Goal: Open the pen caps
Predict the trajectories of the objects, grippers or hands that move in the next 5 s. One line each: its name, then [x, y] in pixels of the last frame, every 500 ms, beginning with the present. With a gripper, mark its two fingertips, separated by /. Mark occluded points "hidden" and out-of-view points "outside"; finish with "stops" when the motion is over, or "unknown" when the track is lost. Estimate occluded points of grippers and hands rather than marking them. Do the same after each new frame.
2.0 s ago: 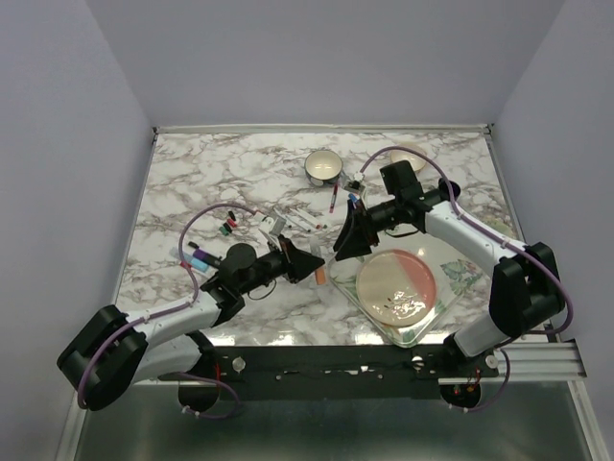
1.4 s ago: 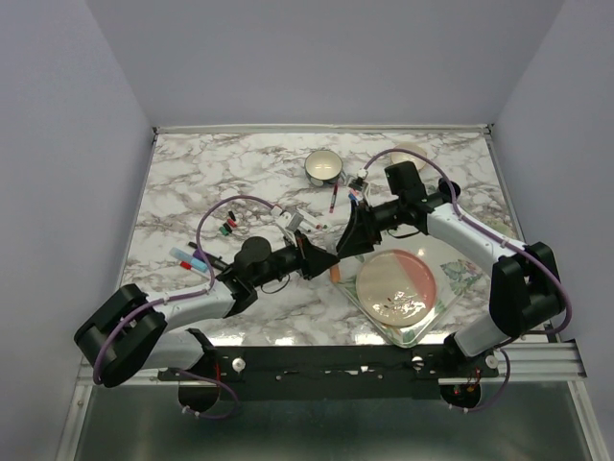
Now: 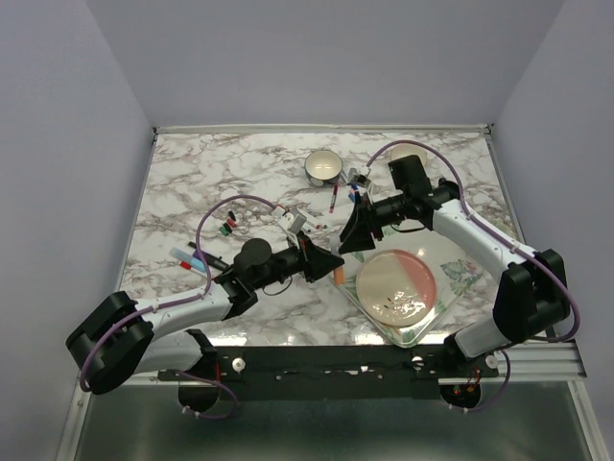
grey highlighter with orange tip: [337, 255] [341, 257] [345, 256] [350, 254] [355, 252] [356, 245] [357, 244] [356, 239] [355, 228] [358, 202] [360, 198]
orange highlighter cap: [339, 276] [343, 278] [347, 277] [352, 274] [357, 272] [358, 266] [359, 265] [358, 260] [355, 248] [348, 262] [333, 273]
robot's left gripper: [342, 258]/[344, 259] [345, 260]/[346, 261] [356, 257]/[357, 258] [352, 253]/[359, 261] [345, 256]/[356, 268] [353, 261]/[364, 272] [358, 261]/[368, 270] [362, 263]/[367, 268] [366, 259]/[367, 260] [355, 266]/[357, 268] [343, 281]/[344, 283]
robot's right gripper: [340, 249]/[339, 239] [341, 249]/[340, 239] [342, 247]/[339, 243] [341, 245]/[341, 244] [345, 237]/[345, 237] [348, 232]/[348, 231] [348, 231]/[348, 230] [349, 230]/[349, 229] [349, 220]/[349, 219] [350, 182]/[350, 181] [352, 176]/[352, 175]

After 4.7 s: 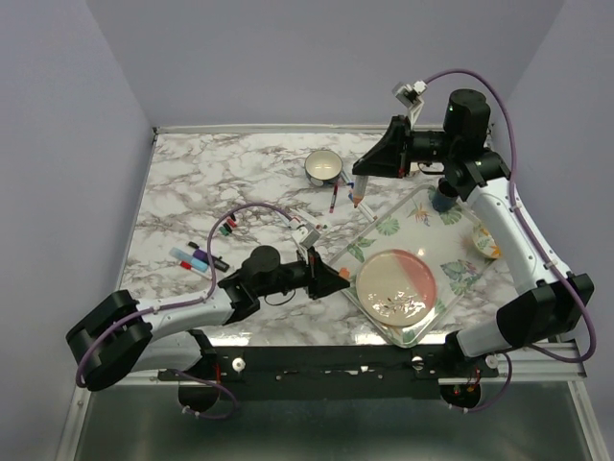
grey highlighter with orange tip: [361, 187] [359, 206] [360, 212] [361, 219] [362, 222] [362, 222] [362, 224] [359, 226] [341, 226] [308, 225] [306, 226]
orange highlighter cap: [343, 274] [326, 272] hidden hidden hidden hidden [223, 235] stops
robot's left gripper: [348, 280]/[350, 282] [331, 275]/[333, 277] [270, 247]/[273, 247] [234, 245]/[236, 243] [221, 240]/[224, 237] [215, 237]/[225, 227] [206, 231]/[225, 211] [203, 217]/[225, 198] [202, 214]/[230, 204] stops
robot's right gripper: [353, 168]/[353, 167] [352, 188]/[352, 187] [354, 207]/[354, 206] [354, 207]/[354, 207] [354, 208]/[355, 207] [355, 207]/[355, 207] [355, 209]/[355, 208] [353, 214]/[353, 214] [329, 218]/[329, 218] [296, 216]/[297, 215] [296, 221]/[297, 220]

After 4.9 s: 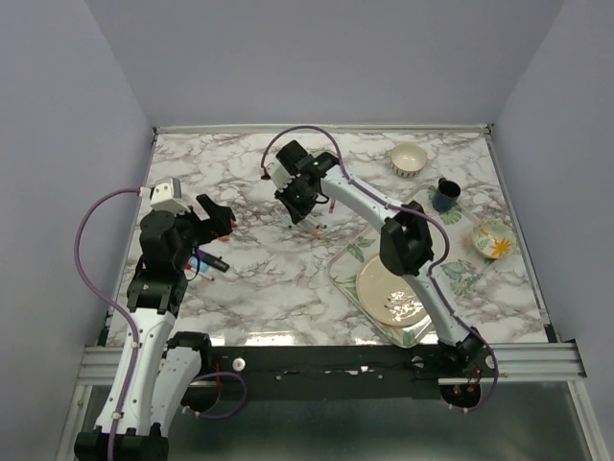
thin white pen with black tip: [282, 218] [282, 218] [267, 219] [253, 216] [245, 214] stops
robot's left gripper: [199, 215]/[228, 208] [199, 216]/[228, 208] [199, 216]/[229, 209] [205, 219]/[234, 212] [213, 227]/[239, 219] [224, 224]/[248, 218] [241, 204]/[248, 203] [244, 207]/[249, 208] [240, 212]/[245, 213] [248, 218]/[249, 218] [252, 210]/[253, 210]
robot's right gripper: [296, 221]/[297, 219] [293, 223]/[297, 219] [294, 223]/[299, 216] [321, 216]/[325, 208] [359, 223]/[362, 215] stops

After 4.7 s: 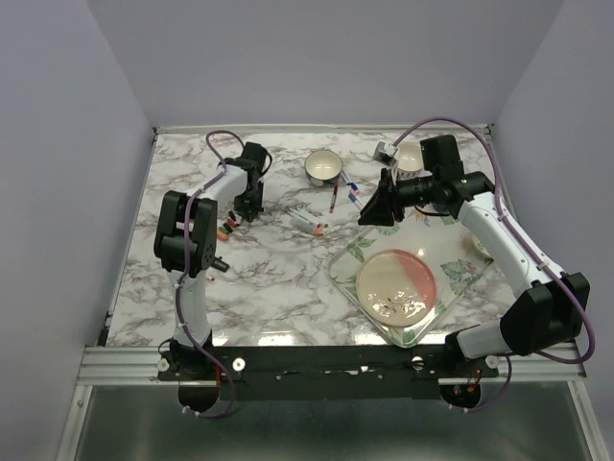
thin white pen with black tip: [243, 214] [243, 214] [243, 214] [243, 214] [243, 216] [244, 218] [262, 224] [283, 229] [288, 228] stops
robot's left gripper: [251, 220]/[251, 220] [246, 208]/[247, 208] [241, 210]/[247, 211] [240, 208]/[247, 209] [242, 213]/[246, 213] [246, 216]/[247, 216] [267, 225]/[268, 225] [288, 228]/[292, 227] [280, 225]/[295, 221] [248, 192]/[275, 188] [219, 221]/[250, 223]
robot's right gripper: [359, 220]/[361, 214] [359, 221]/[361, 214] [359, 221]/[361, 214] [359, 221]/[361, 214] [359, 221]/[361, 214] [359, 221]/[361, 214] [359, 221]/[361, 214] [359, 221]/[361, 214] [360, 222]/[362, 215] [364, 217]/[369, 212] [366, 198]/[370, 195]

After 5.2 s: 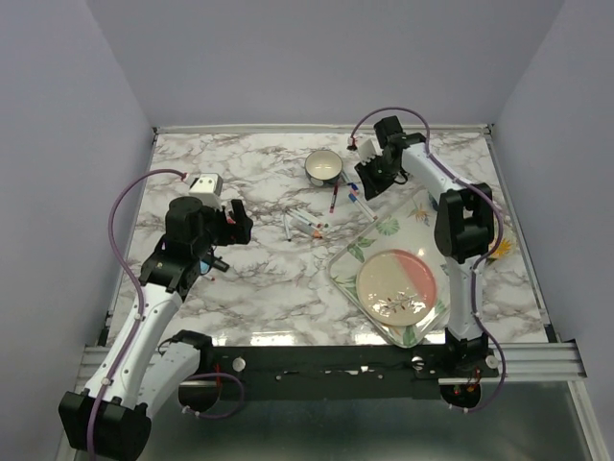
white marker with pink tip: [364, 205] [364, 205] [363, 205] [363, 206] [362, 205] [356, 211] [333, 248] [327, 254] stops
pink marker cap: [352, 192] [352, 192] [352, 194] [351, 195] [350, 193] [343, 199] [318, 230] [311, 237] stops
robot's left gripper: [220, 219]/[251, 221] [221, 219]/[252, 221] [221, 219]/[252, 221] [221, 219]/[252, 221] [226, 219]/[256, 222] [237, 218]/[265, 221] [261, 236]/[279, 232] [272, 237]/[287, 231] [277, 235]/[291, 229] [285, 235]/[299, 230] [303, 234]/[315, 230]
robot's right gripper: [366, 199]/[370, 196] [367, 209]/[372, 205] [365, 213]/[370, 208] [367, 211]/[368, 210] [367, 209]/[369, 208] [362, 219]/[363, 218] [336, 251]/[336, 251] [330, 259]/[330, 258] stops

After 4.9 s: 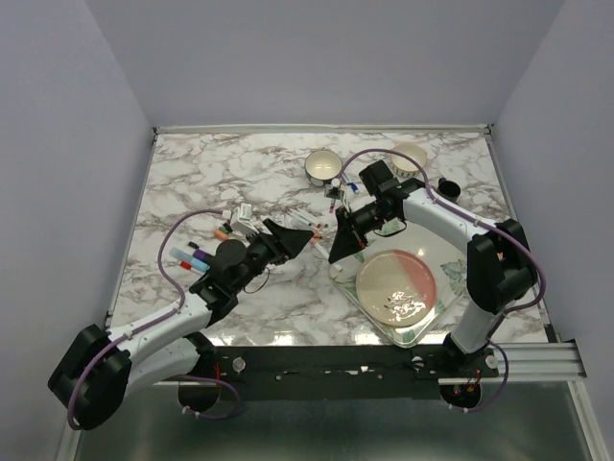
white marker with pink tip: [326, 255] [326, 255] [326, 255] [328, 255] [330, 254] [329, 251] [330, 248] [333, 245] stops
robot's left gripper: [299, 235]/[312, 231] [312, 232]/[316, 230] [315, 230]/[316, 230] [316, 228]/[317, 227] [318, 227]/[319, 227] [315, 224]/[316, 224] [246, 181]/[246, 180] [277, 233]/[278, 232] [277, 227]/[279, 226] [237, 224]/[239, 223] [231, 234]/[233, 232]

